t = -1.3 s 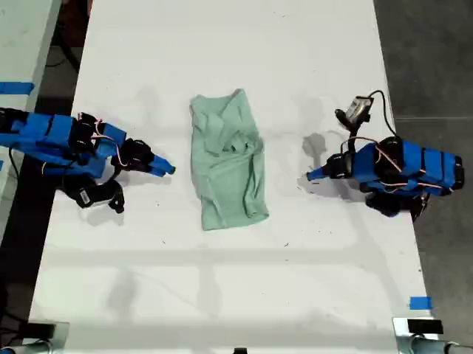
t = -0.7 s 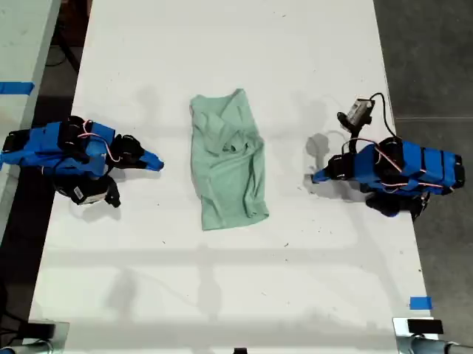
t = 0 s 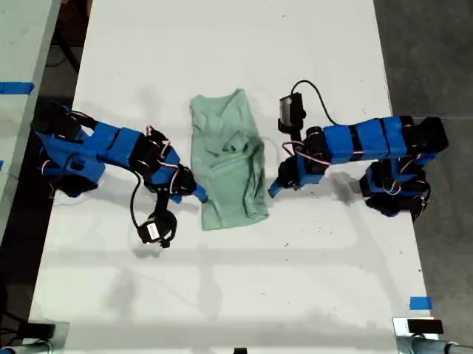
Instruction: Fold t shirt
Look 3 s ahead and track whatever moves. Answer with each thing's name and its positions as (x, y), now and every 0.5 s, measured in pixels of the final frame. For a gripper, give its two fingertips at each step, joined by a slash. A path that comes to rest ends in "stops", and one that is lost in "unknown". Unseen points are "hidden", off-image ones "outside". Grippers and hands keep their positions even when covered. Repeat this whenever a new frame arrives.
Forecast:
green t-shirt: (228, 161) (228, 161) (228, 161) (229, 145) (228, 126) (228, 121) (229, 122)
robot's left gripper: (184, 201)/(199, 201) (197, 213)/(212, 215) (207, 221)/(209, 222) (203, 193)/(203, 193) (201, 112)/(202, 112) (191, 109)/(197, 107) (184, 99)/(190, 96)
robot's right gripper: (294, 188)/(277, 190) (277, 196)/(259, 199) (267, 207)/(263, 208) (257, 169)/(256, 169) (257, 98)/(255, 98) (259, 97)/(241, 101) (286, 90)/(276, 90)

